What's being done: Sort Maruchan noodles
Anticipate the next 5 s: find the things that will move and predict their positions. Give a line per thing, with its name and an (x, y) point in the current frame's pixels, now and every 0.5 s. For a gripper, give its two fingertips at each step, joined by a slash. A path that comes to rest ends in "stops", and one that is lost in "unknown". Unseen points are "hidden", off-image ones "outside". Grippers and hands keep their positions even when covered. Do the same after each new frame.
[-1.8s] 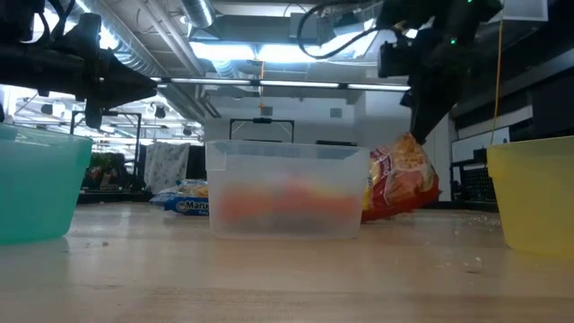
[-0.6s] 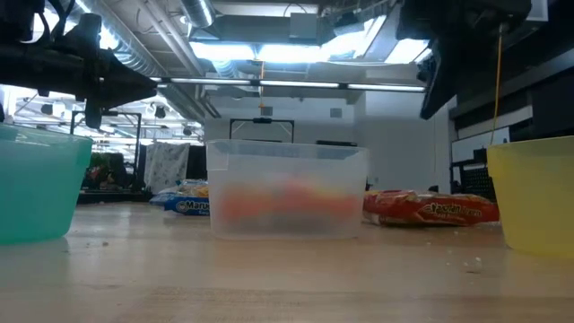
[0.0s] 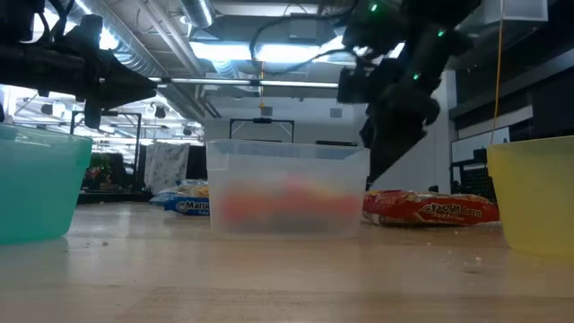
red Maruchan ramen packet: (430, 208) (429, 210) (432, 206) (438, 185) (477, 125) (534, 75) (561, 97) hidden hidden hidden hidden
robot's right gripper: (364, 184)/(359, 183) (370, 214)/(364, 210) (372, 218)/(370, 216) (368, 202)/(368, 202) (393, 117)/(393, 117) (506, 57)/(505, 57) (564, 91)/(564, 92) outside outside/(538, 115) (387, 128)/(375, 129) (361, 197)/(351, 187)

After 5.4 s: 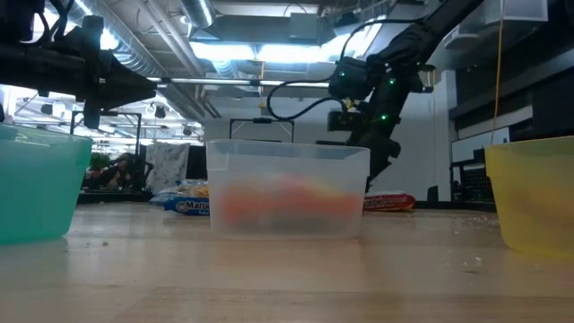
red Maruchan ramen packet: hidden hidden hidden hidden (368, 106) (465, 37) (500, 41) (522, 43) hidden hidden hidden
yellow plastic bin: (542, 196) (542, 196) (542, 196) (542, 196) (542, 196) (542, 196) (542, 196) (544, 196) (551, 196) (556, 196) (556, 196)
robot's right gripper: (352, 194)/(345, 188) (342, 215)/(335, 208) (339, 214)/(338, 213) (343, 189)/(343, 189) (394, 112)/(394, 113) (543, 30)/(543, 30) outside outside outside outside (478, 60)/(481, 72)

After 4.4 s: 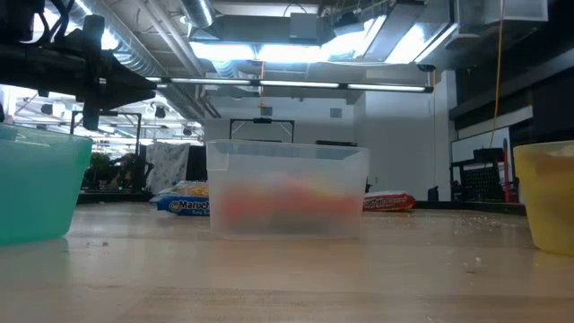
red roast beef ramen packet: (384, 202) (384, 202) (384, 202) (384, 202) (382, 201) (381, 201) (389, 190) (417, 170) (445, 199) (450, 206) (459, 208)
robot's right gripper: outside (513, 42)/(510, 62) (422, 114)/(432, 118) (404, 177)/(412, 174) (393, 203)/(402, 199) (397, 201)/(397, 201) (407, 179)/(407, 179) (430, 132)/(430, 132) (399, 111)/(399, 111) (386, 157)/(380, 157) (415, 212)/(399, 209)

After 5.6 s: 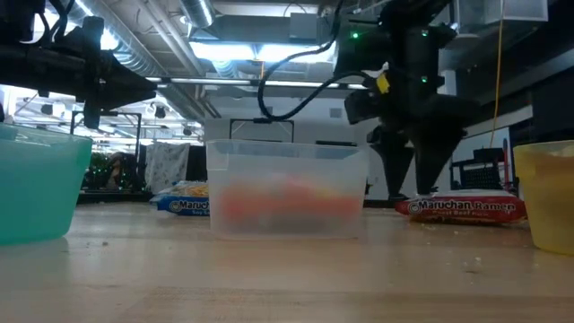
red roast beef ramen packet: (461, 207) (471, 207) (457, 198) (417, 167) (411, 112) (471, 70) (536, 87) (542, 122) (539, 123) stops
yellow plastic bin: (556, 196) (556, 196) (556, 196) (556, 196) (556, 196) (556, 196) (546, 196) (526, 196) stops
robot's right gripper: (421, 197)/(395, 195) (440, 227)/(417, 219) (423, 221)/(422, 220) (376, 134)/(376, 134) (404, 45)/(404, 45) outside outside outside outside outside outside

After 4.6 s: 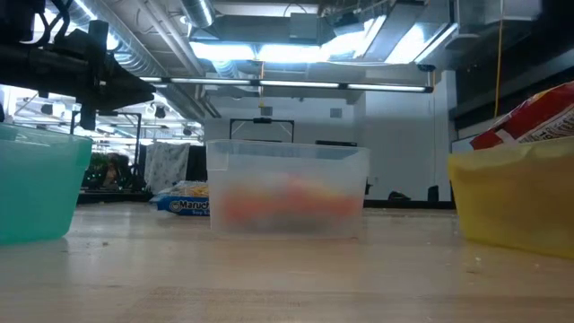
robot's right gripper: (544, 5)/(533, 29) outside outside/(475, 5) (355, 83)/(362, 86) (329, 169)/(341, 167) (327, 199)/(340, 195) (335, 200)/(340, 198) (329, 193)/(329, 193) (300, 141)/(300, 141) (306, 138)/(309, 139) (320, 198)/(337, 196)

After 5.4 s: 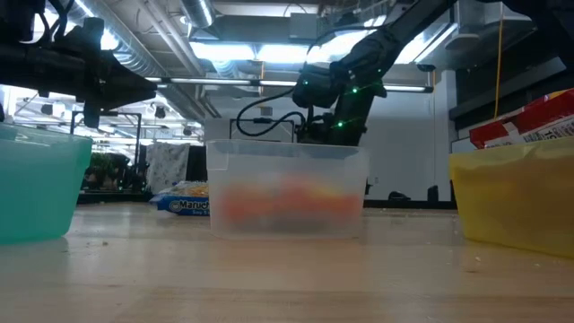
orange-pink ramen packet: hidden hidden hidden hidden hidden (303, 169) (303, 171) (303, 174) (298, 125) (292, 68) (287, 14)
robot's right gripper: (316, 206)/(331, 204) (325, 199)/(334, 197) (331, 192)/(331, 192) (312, 137)/(312, 137) (285, 50)/(285, 50) (329, 134)/(322, 131) (324, 174)/(317, 157) (316, 177)/(314, 169) (315, 154)/(315, 154) (324, 31)/(323, 32) outside

